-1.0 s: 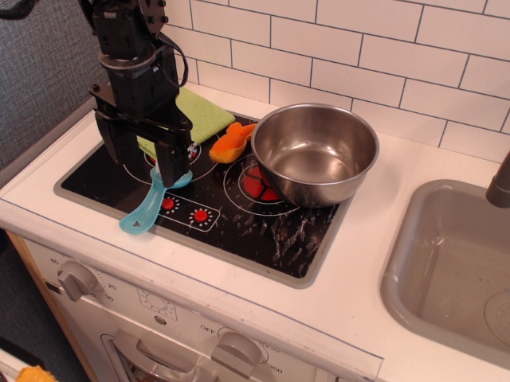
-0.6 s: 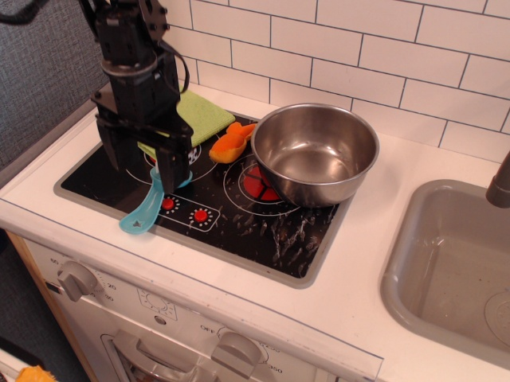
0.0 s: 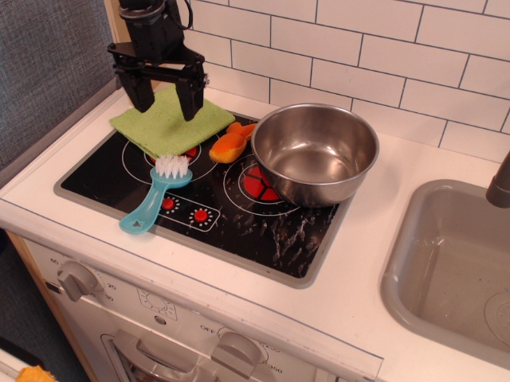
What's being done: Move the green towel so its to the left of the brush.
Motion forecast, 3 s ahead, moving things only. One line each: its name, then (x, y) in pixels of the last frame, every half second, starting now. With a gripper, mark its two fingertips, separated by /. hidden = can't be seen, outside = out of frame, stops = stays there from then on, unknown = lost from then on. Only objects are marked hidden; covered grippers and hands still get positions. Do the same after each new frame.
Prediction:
green towel: (171, 122) (172, 121) (169, 126) (143, 144) (104, 166) (100, 173) (97, 177)
orange peel: (232, 142) (232, 142) (231, 144) (231, 149) (230, 154) stops
black robot gripper: (143, 111)/(190, 120) (149, 117)/(191, 127) (149, 127)/(188, 140) (121, 146)/(164, 158) (80, 171)/(127, 181) (76, 155)/(125, 166) (74, 146)/(124, 157)

